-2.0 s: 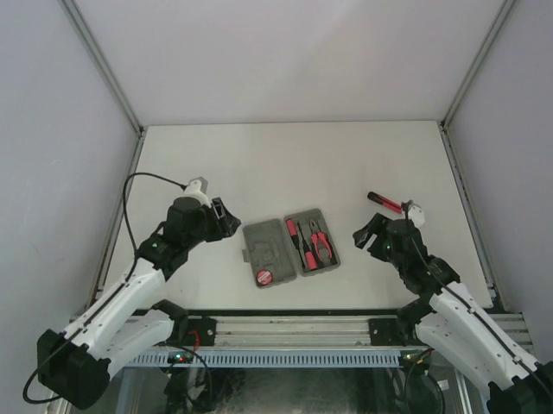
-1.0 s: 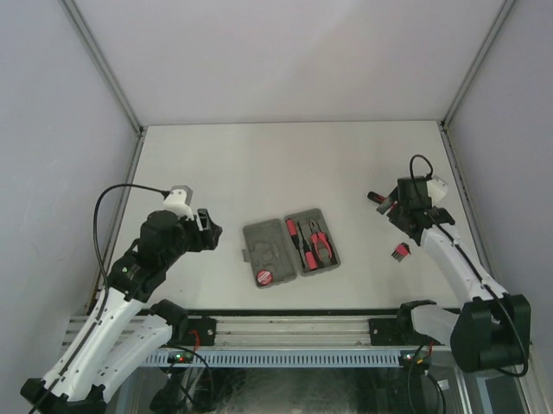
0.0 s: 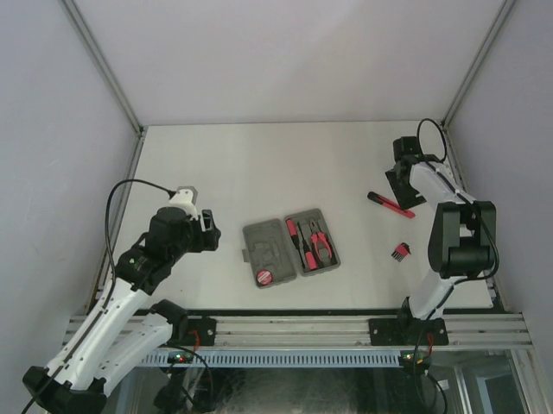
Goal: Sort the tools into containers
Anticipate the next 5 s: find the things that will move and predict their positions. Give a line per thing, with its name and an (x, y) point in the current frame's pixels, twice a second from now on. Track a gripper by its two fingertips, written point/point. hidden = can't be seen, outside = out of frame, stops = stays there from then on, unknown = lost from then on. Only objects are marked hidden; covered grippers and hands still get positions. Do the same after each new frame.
red and black utility knife: (391, 204) (391, 204) (391, 204) (378, 202) (359, 204) (347, 211) (347, 211) (348, 210) hidden (312, 215) (284, 244)
robot's right gripper: (396, 186)/(405, 207) (390, 196)/(398, 213) (391, 201)/(395, 209) (375, 198)/(379, 202) (351, 206)/(357, 206) (339, 215)/(353, 213) (341, 227)/(355, 226) (345, 226)/(351, 226) (348, 219)/(355, 218) (308, 237)/(315, 235) (284, 262)/(290, 260)

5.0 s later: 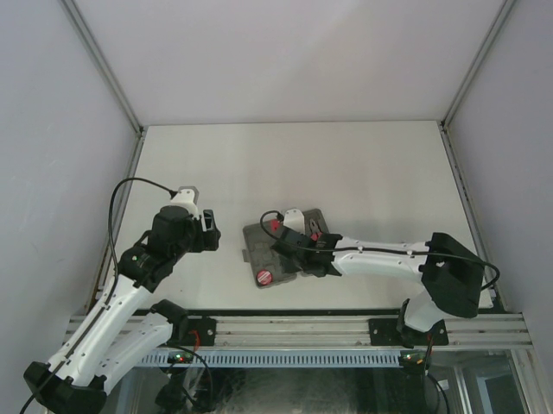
robot's left gripper: (195, 233)/(218, 233) (196, 233)/(218, 233) (196, 233)/(218, 233) (196, 233)/(218, 233) (196, 233)/(219, 233) (196, 233)/(219, 233) (196, 233)/(219, 233) (196, 233)/(219, 233) (196, 233)/(219, 233) (210, 234)/(230, 231) (219, 245)/(237, 241)
robot's right gripper: (283, 263)/(289, 261) (282, 266)/(288, 264) (283, 269)/(290, 267) (281, 269)/(293, 266) (285, 269)/(293, 267) (285, 269)/(292, 267) (285, 267)/(292, 265) (286, 268)/(296, 265) (280, 259)/(290, 257) (279, 248)/(291, 245) (281, 246)/(294, 243)

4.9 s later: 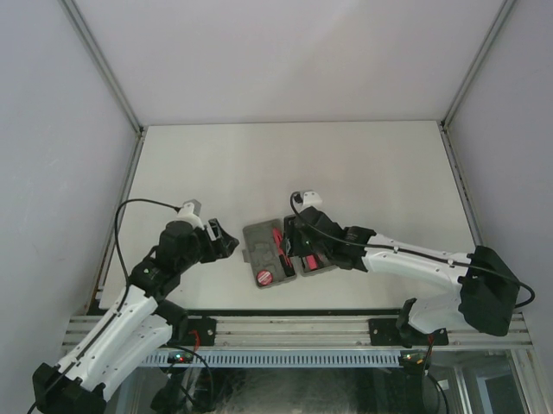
robot's left gripper: (218, 244)/(237, 241) (225, 252)/(242, 248) (228, 251)/(244, 248) (234, 254)/(246, 252) (240, 262)/(247, 260) (245, 256)/(247, 255) stops
robot's right gripper: (282, 245)/(295, 242) (281, 252)/(288, 250) (277, 246)/(278, 246) (280, 245)/(281, 245) (281, 246)/(282, 246) (281, 248)/(282, 247) (277, 244)/(278, 243) (280, 247)/(281, 247) stops

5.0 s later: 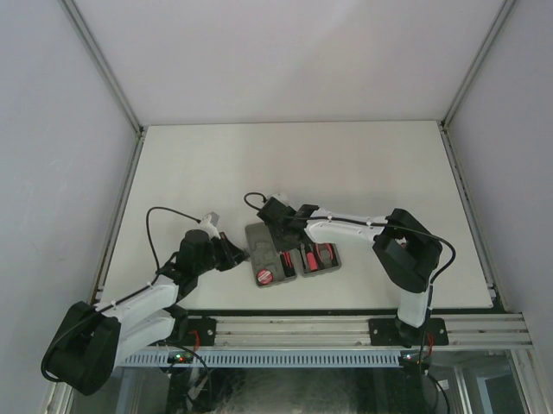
robot's left gripper: (248, 254)/(248, 254) (247, 255)/(247, 255) (247, 256)/(247, 256) (246, 256)/(246, 256) (239, 258)/(246, 255) (231, 248)/(242, 244) (208, 233)/(224, 229) (199, 232)/(216, 229) stops
robot's right gripper: (282, 249)/(282, 249) (281, 250)/(281, 250) (282, 254)/(282, 254) (273, 252)/(280, 248) (284, 233)/(296, 228) (331, 227)/(350, 227) (378, 223)/(396, 233) (396, 239)/(413, 253) (394, 247)/(411, 259) (397, 248)/(411, 257) (399, 248)/(407, 253)

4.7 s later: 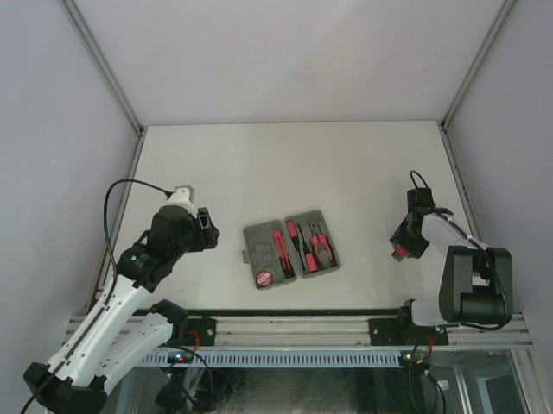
hex key set in red holder: (401, 252) (393, 251) (368, 241) (317, 227) (283, 232) (271, 238) (263, 236) stops
robot's left gripper: (199, 233)/(217, 231) (199, 233)/(217, 232) (199, 234)/(217, 232) (190, 232)/(207, 229) (173, 234)/(191, 230) (174, 234)/(192, 230) (175, 234)/(193, 231) stops
robot's right gripper: (398, 248)/(409, 255) (396, 248)/(404, 252) (367, 238)/(376, 239) (315, 223)/(324, 220) (271, 234)/(279, 230) (269, 237)/(278, 235) (257, 233)/(266, 235) (257, 230)/(264, 236) (264, 231)/(269, 239) (261, 230)/(268, 240) (257, 227)/(266, 235)

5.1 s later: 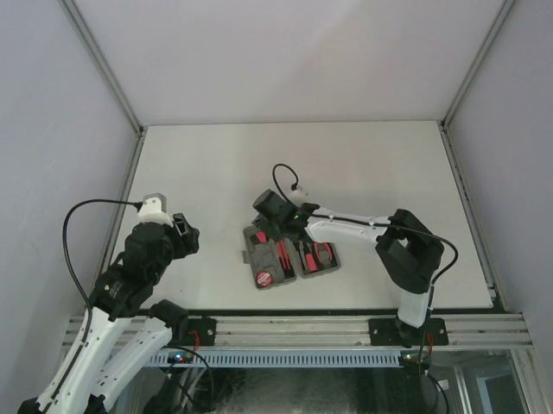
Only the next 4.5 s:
red and black utility knife: (283, 254) (283, 254) (283, 254) (283, 254) (283, 254) (283, 254) (283, 254) (288, 253) (293, 253) (295, 253)
hex key set in red holder: (259, 237) (259, 237) (259, 237) (259, 237) (259, 237) (259, 237) (259, 237) (266, 236) (273, 235) (274, 234)
open gray tool case: (291, 249) (291, 249) (291, 249) (291, 249) (291, 249) (291, 249) (291, 249) (297, 249) (303, 248) (304, 249)
robot's left gripper: (178, 234)/(197, 230) (179, 234)/(197, 230) (202, 233)/(219, 231) (228, 252)/(240, 249) (239, 254)/(247, 252) (241, 255)/(247, 253) (245, 256)/(245, 256) (248, 253)/(248, 253) (256, 252)/(256, 252) (257, 251)/(257, 251)
robot's right gripper: (257, 223)/(265, 230) (263, 221)/(273, 223) (300, 234)/(314, 233) (332, 237)/(347, 240) (342, 239)/(354, 244) (340, 240)/(352, 245) (340, 240)/(352, 246) (340, 246)/(356, 252) (342, 246)/(357, 252) (337, 242)/(350, 247)

